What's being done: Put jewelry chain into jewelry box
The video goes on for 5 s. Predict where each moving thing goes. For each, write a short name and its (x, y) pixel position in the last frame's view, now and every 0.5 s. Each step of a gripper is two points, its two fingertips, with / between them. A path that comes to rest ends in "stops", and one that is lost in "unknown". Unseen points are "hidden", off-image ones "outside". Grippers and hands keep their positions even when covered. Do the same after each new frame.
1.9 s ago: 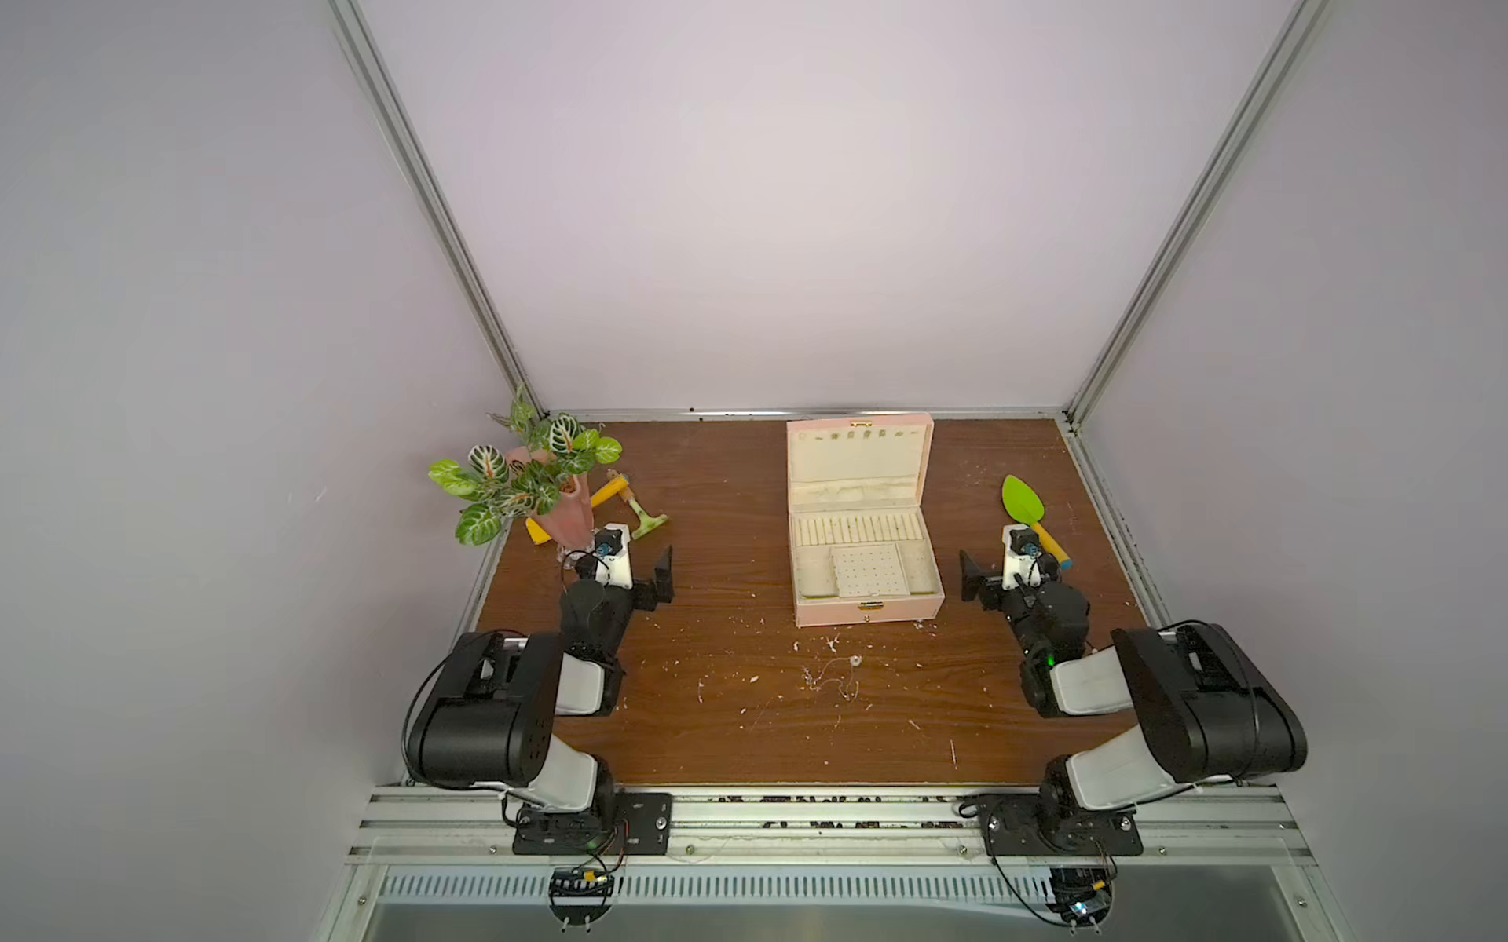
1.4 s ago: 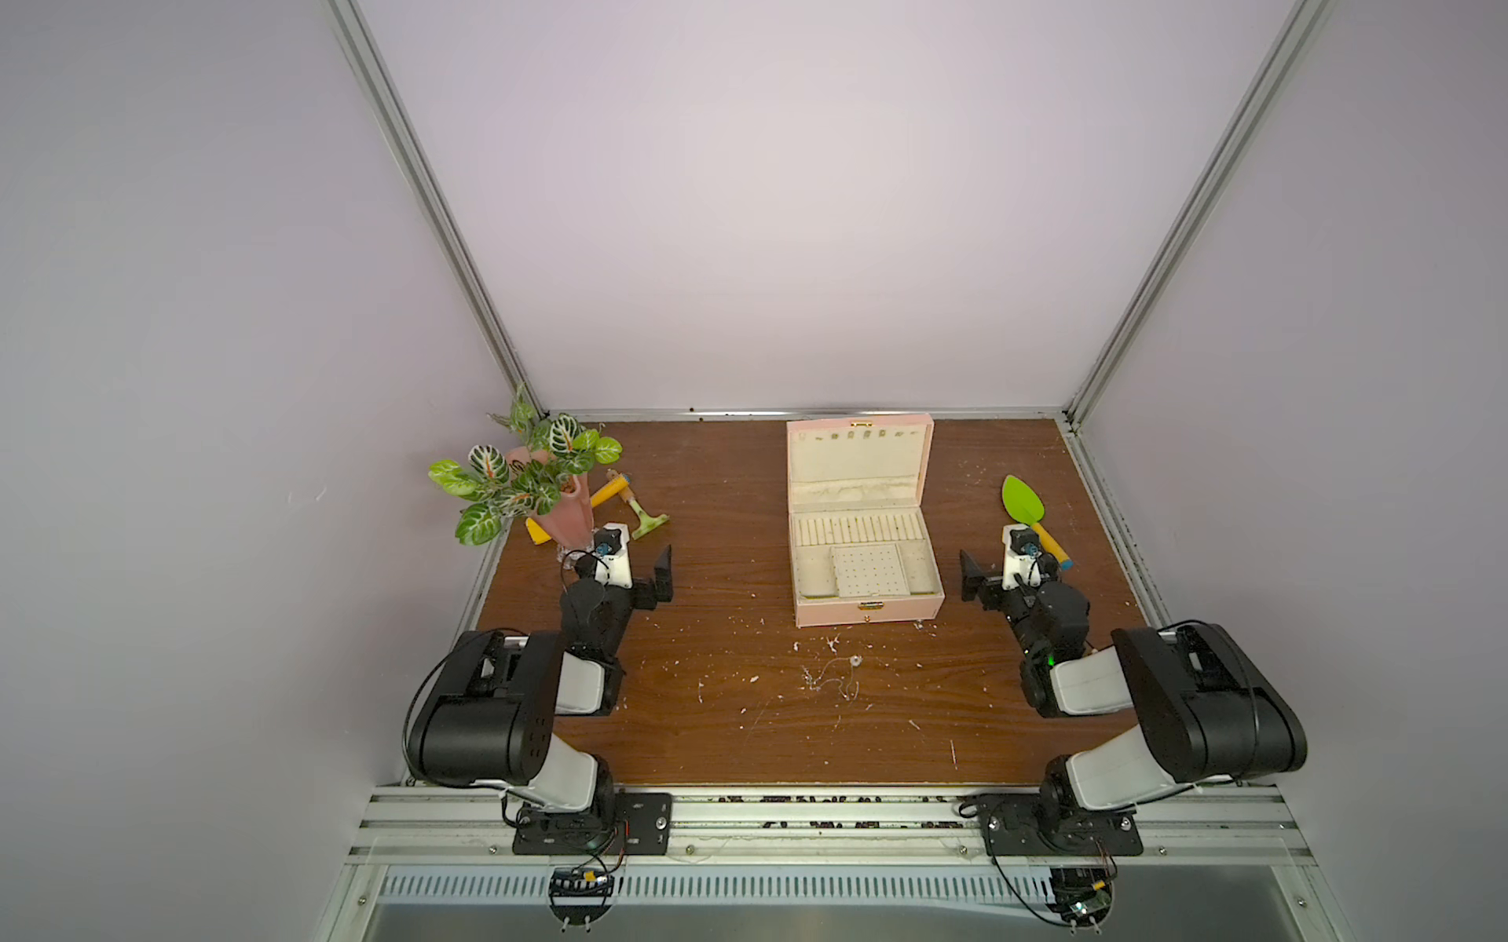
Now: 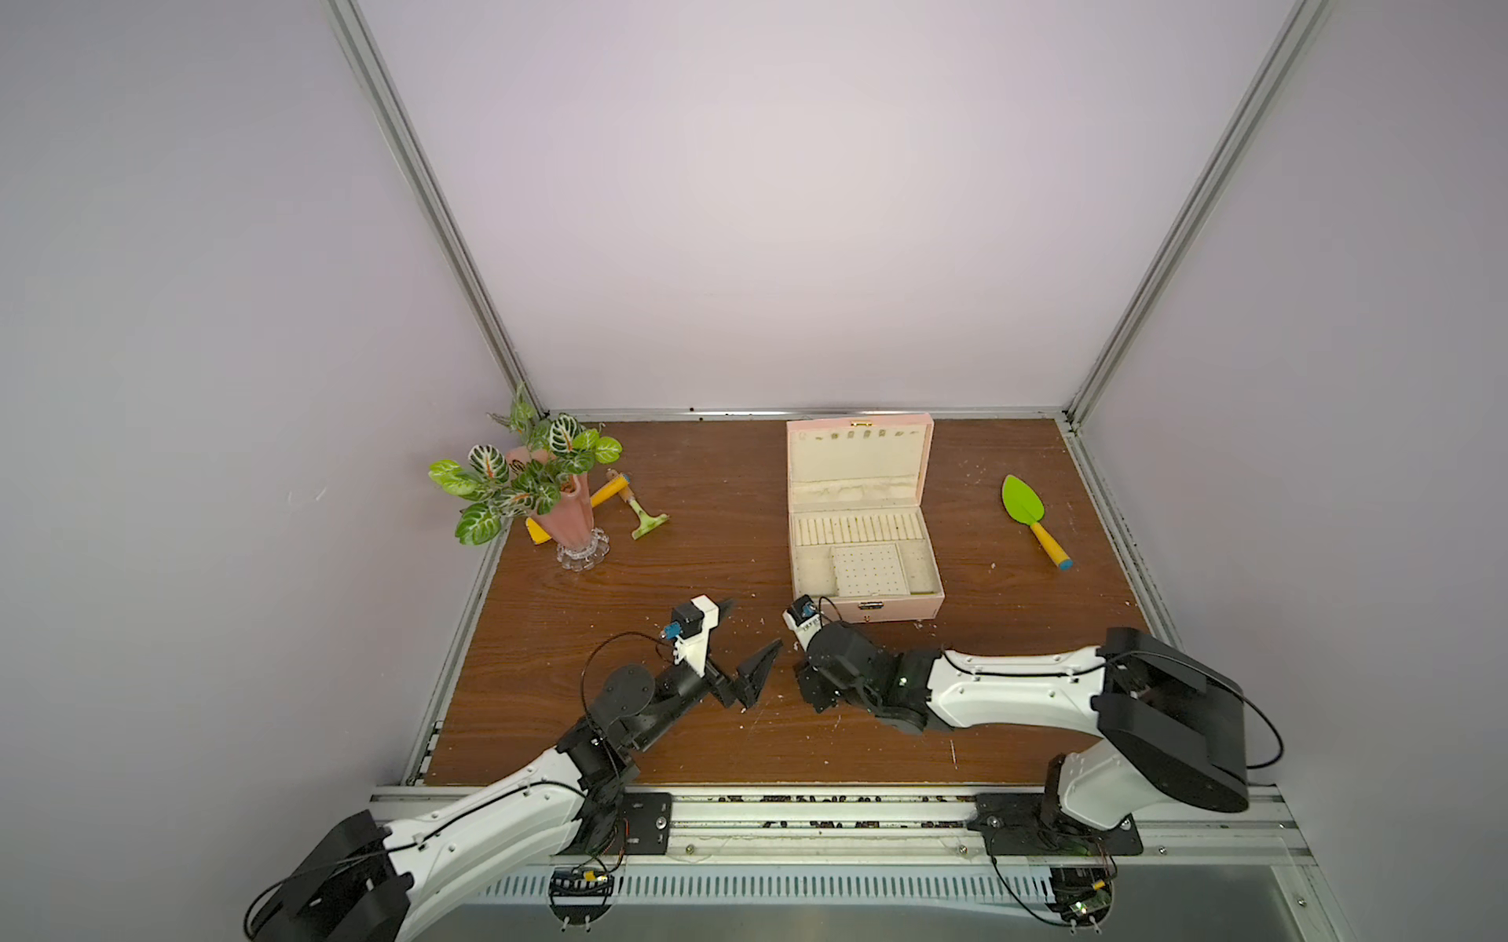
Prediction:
silver jewelry chain: hidden hidden hidden hidden hidden hidden (849, 653) (851, 634) (851, 627) stops
robot's left gripper: (734, 602)/(779, 641) (716, 599)/(763, 632) (719, 603)/(767, 636) (717, 601)/(765, 633) (718, 603)/(766, 636) (769, 628)/(801, 673) (827, 612)/(847, 652) (849, 618)/(862, 649) (857, 635)/(864, 656) (866, 637)/(871, 652) (869, 639)/(870, 645)
robot's right gripper: (795, 668)/(804, 662) (794, 674)/(800, 669) (800, 677)/(807, 670) (803, 679)/(803, 679) (810, 669)/(810, 669) (828, 627)/(828, 627) (843, 599)/(843, 599) (844, 577)/(844, 577) (844, 564)/(844, 564) stops

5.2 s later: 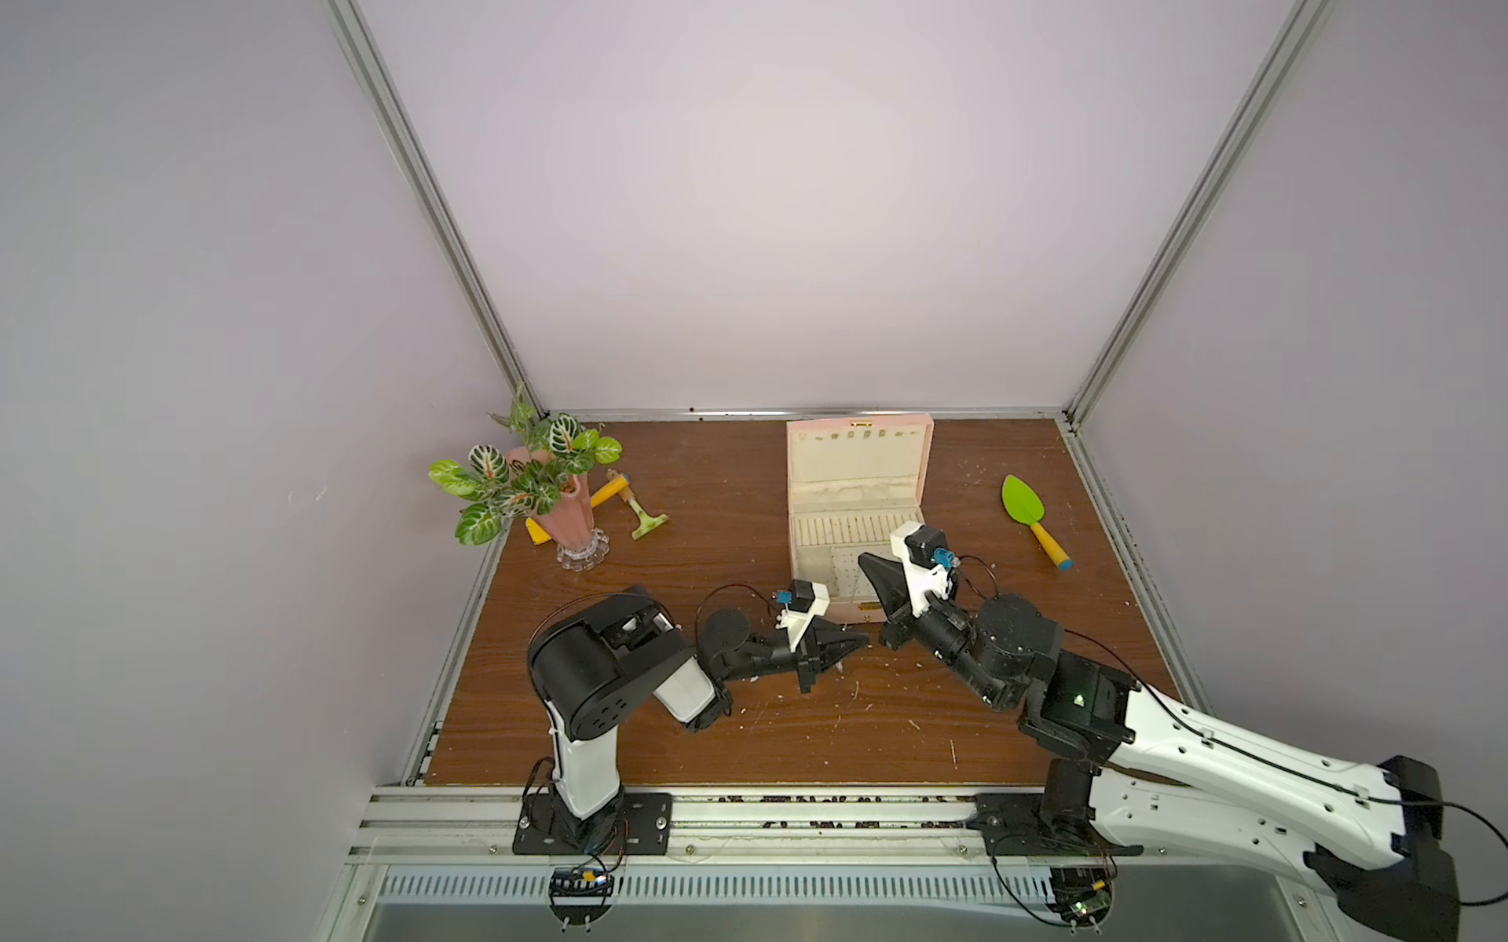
silver jewelry chain: (858, 622) (860, 633) (844, 638) (839, 648) (830, 647) (814, 644) (796, 633) (789, 622) stops
robot's left gripper: (867, 640)/(868, 642) (854, 628)/(854, 630) (851, 615)/(852, 617) (846, 630)/(846, 631) (843, 631)/(843, 633) (828, 629)/(829, 630) (815, 608)/(815, 610) stops
robot's right gripper: (859, 556)/(859, 556) (884, 563)/(884, 563) (875, 616)/(875, 616) (857, 647)/(863, 642) (869, 618)/(892, 604) (868, 537)/(887, 522) (837, 470)/(849, 451) (830, 451)/(840, 434) (828, 443)/(838, 427) (828, 439)/(834, 428) (830, 439)/(830, 439)

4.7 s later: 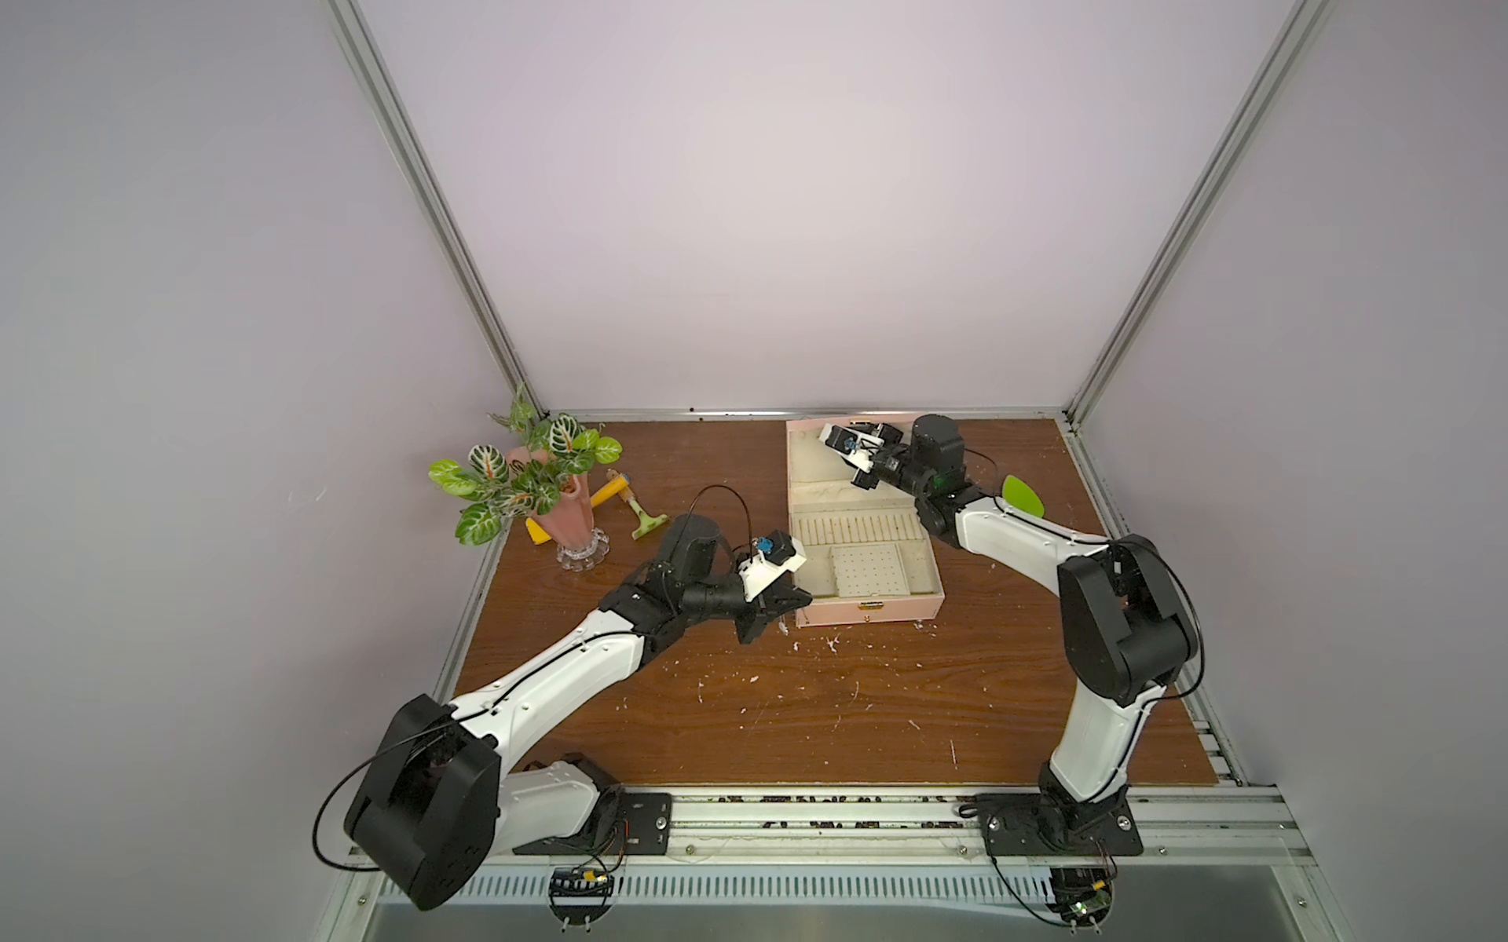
silver jewelry chain: (789, 622) (789, 622) (789, 622) (789, 622) (789, 622) (789, 622) (793, 617) (802, 604) (821, 592) (846, 584) (849, 581)
robot's left gripper: (809, 598)/(809, 600) (808, 597)/(809, 599) (808, 597)/(809, 599) (808, 597)/(809, 599) (808, 597)/(809, 599) (808, 597)/(809, 599) (807, 597)/(808, 599) (813, 578)/(814, 579) (836, 560)/(836, 561) (862, 553)/(863, 555) (866, 554)/(866, 555)
robot's right gripper: (829, 437)/(832, 431) (832, 443)/(832, 443) (834, 449)/(835, 445) (833, 452)/(835, 447) (834, 451)/(835, 448) (832, 451)/(832, 449) (831, 461)/(836, 450) (855, 511)/(885, 474) (873, 587)/(896, 554) (842, 587)/(854, 569) (829, 563)/(840, 549)

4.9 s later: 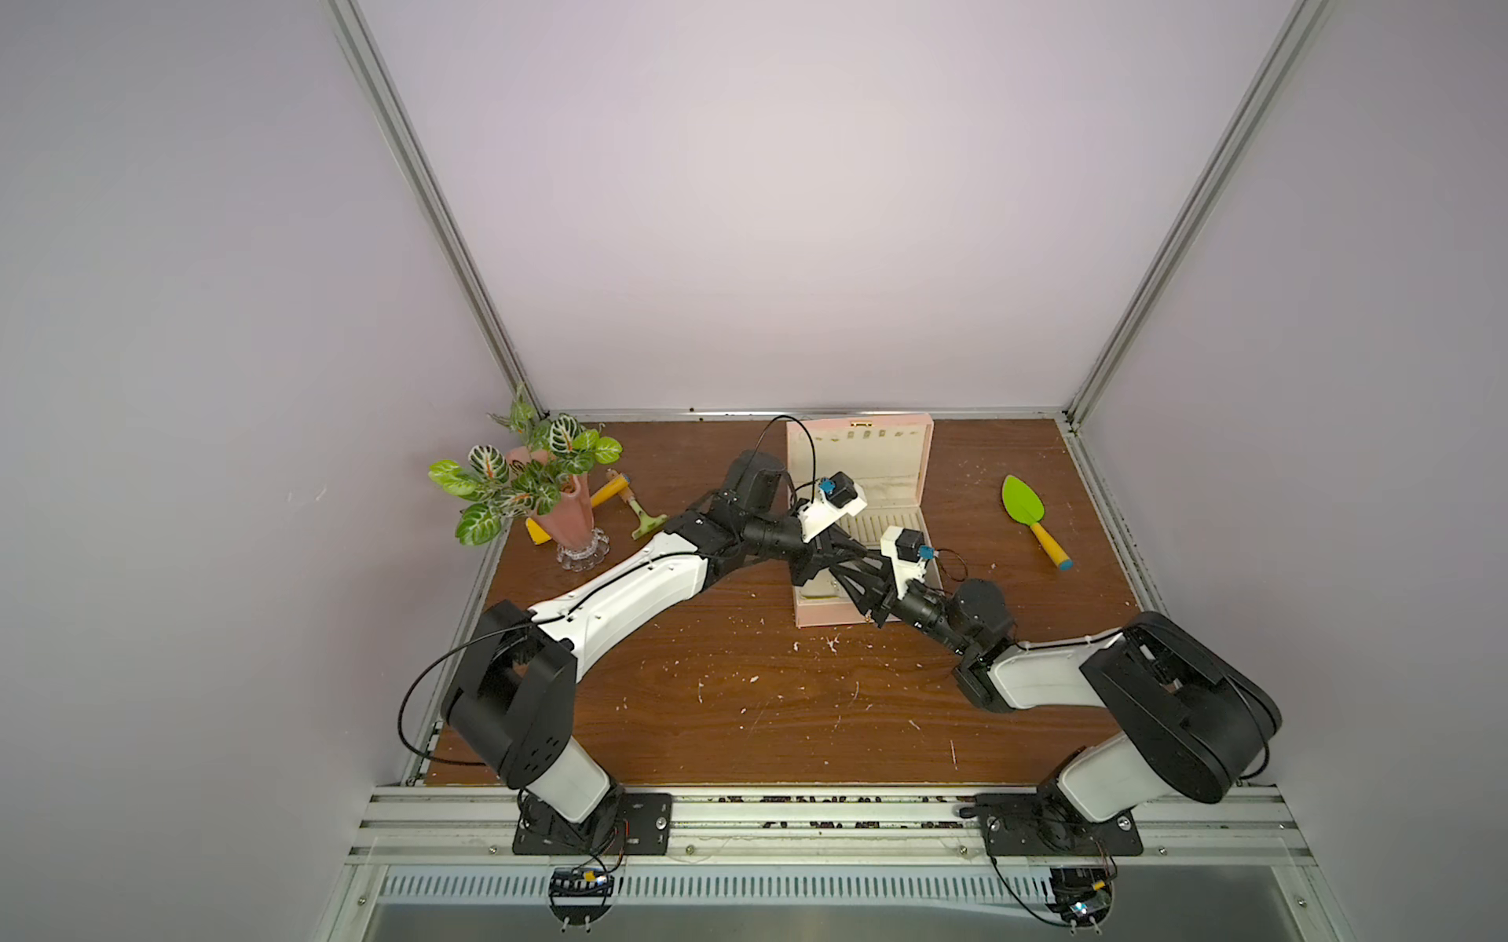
silver jewelry chain: (848, 582) (850, 580) (851, 578) (851, 577) (848, 553) (844, 512) (841, 492) (838, 477) (835, 469) stops
robot's left gripper: (865, 553)/(866, 555) (867, 549)/(868, 551) (868, 549)/(868, 551) (868, 548)/(868, 550) (852, 534)/(853, 535) (844, 498)/(845, 499) (834, 473)/(835, 475) (838, 441)/(840, 442) (829, 439)/(833, 441) stops
robot's right gripper: (830, 566)/(841, 551) (834, 565)/(849, 546) (850, 560)/(862, 546) (841, 546)/(843, 543) (848, 516)/(848, 516) (843, 469)/(843, 469) (852, 447)/(852, 447) (851, 448)/(851, 448) (844, 448)/(844, 448) (841, 437)/(841, 437) (835, 434)/(835, 434)

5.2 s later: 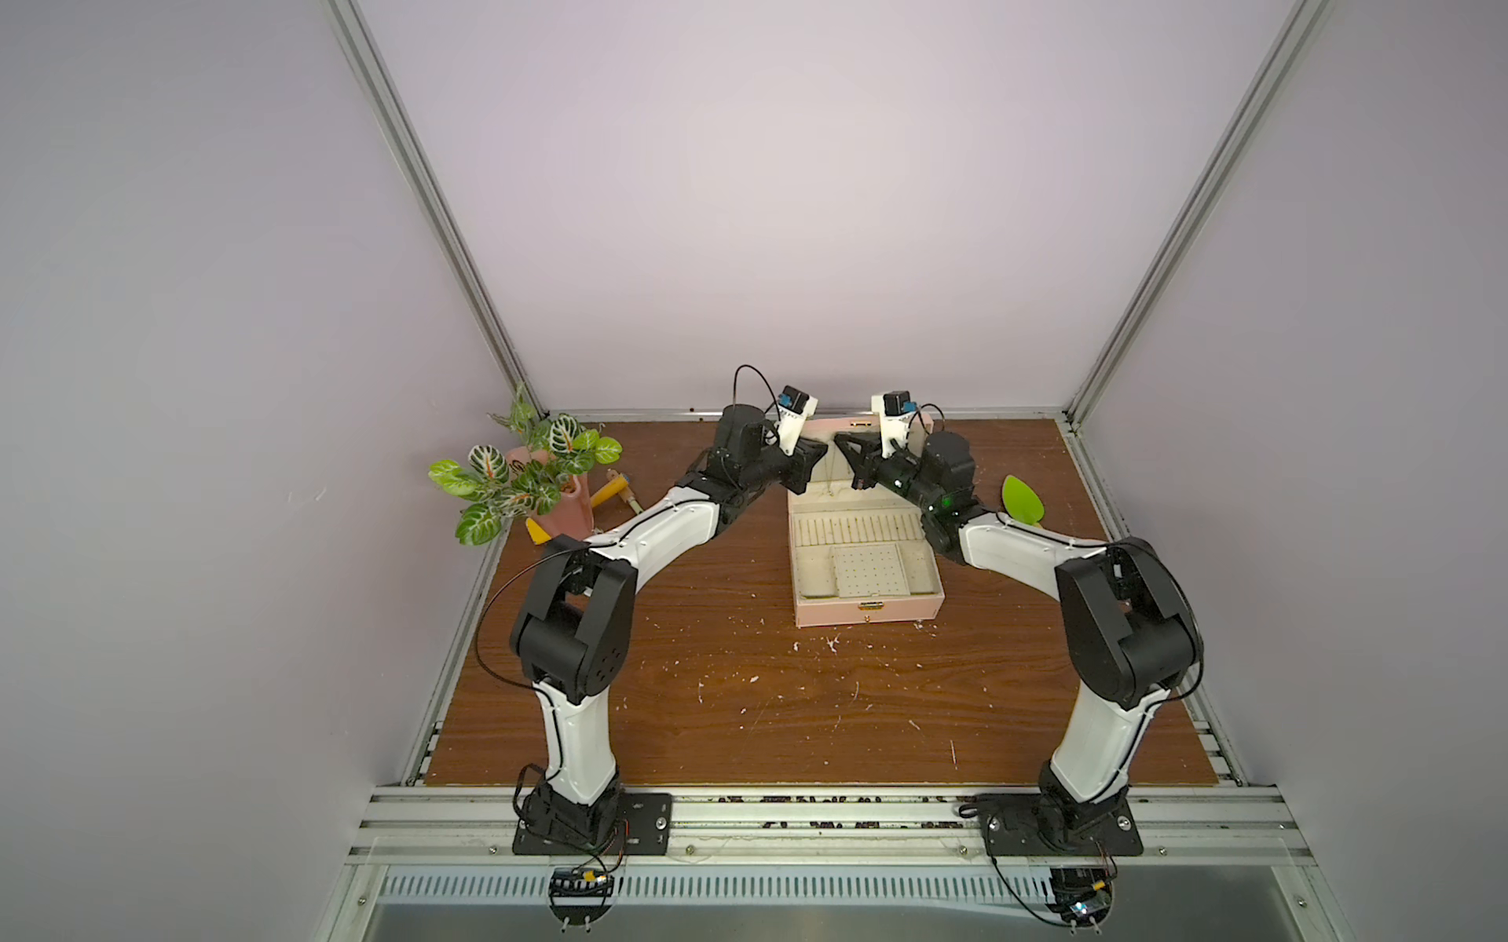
robot's right gripper: (835, 435)/(835, 435) (833, 436)/(833, 436) (829, 432)/(829, 432) (830, 432)/(830, 432) (836, 429)/(836, 429) (844, 428)/(844, 428) (845, 434)/(845, 434) (847, 447)/(847, 447) (846, 464)/(846, 464) (842, 468)/(847, 467) (859, 481)/(876, 475)

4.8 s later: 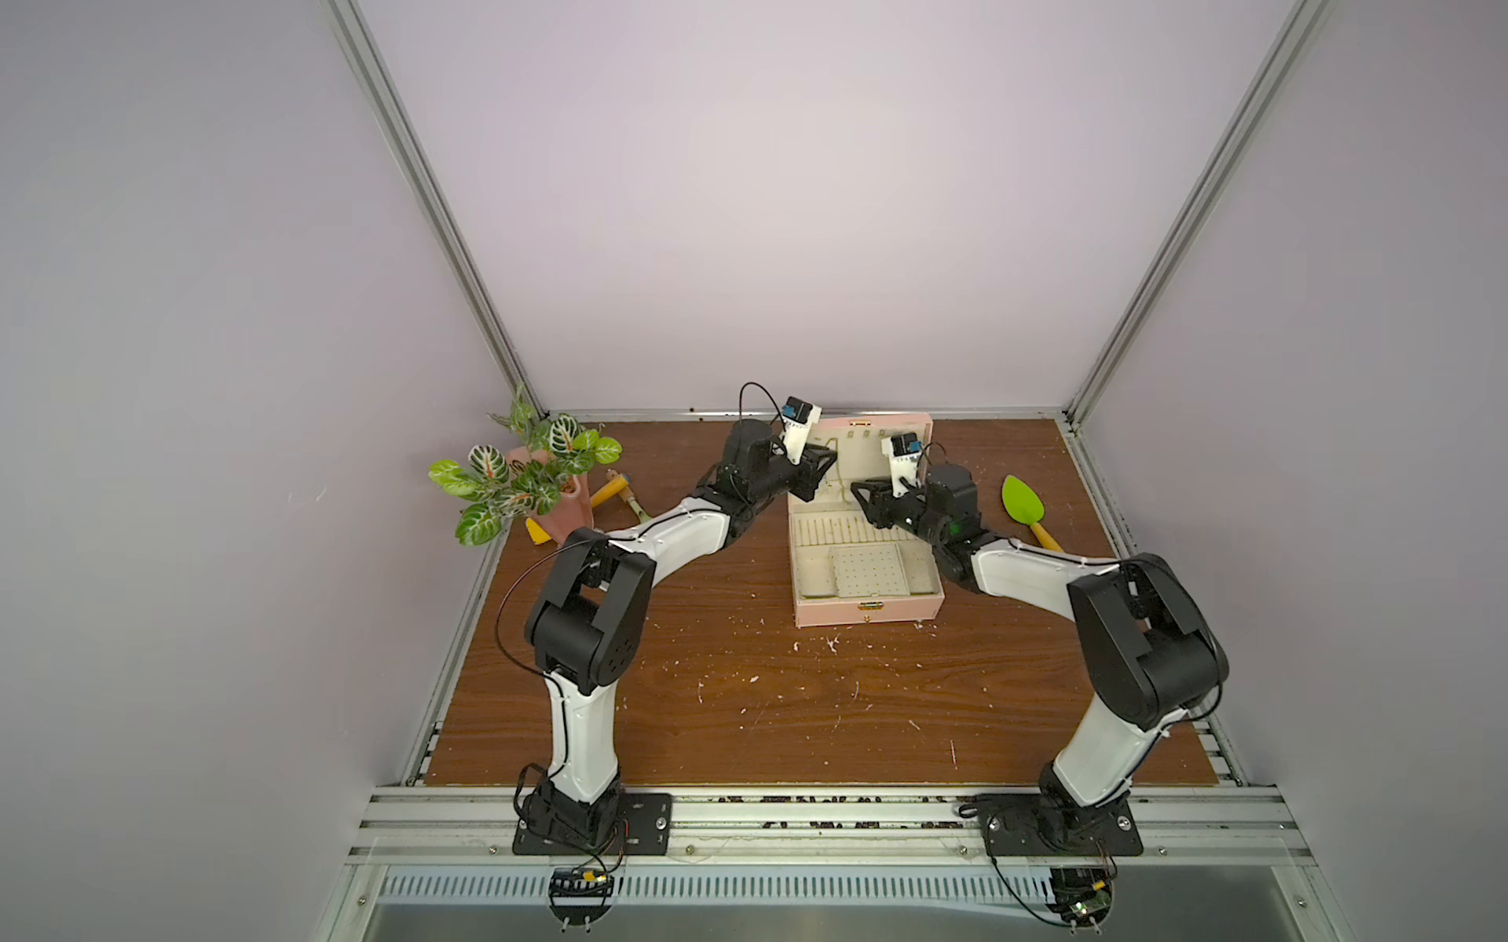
robot's left gripper: (828, 450)/(836, 455) (818, 460)/(833, 472) (808, 489)/(826, 508) stops
robot's right gripper: (853, 484)/(865, 481) (853, 477)/(883, 450) (827, 423)/(853, 370) (811, 429)/(818, 378) (813, 430)/(821, 379) (829, 436)/(837, 385) (835, 431)/(841, 394) (828, 440)/(833, 403) (829, 443)/(831, 416) stops

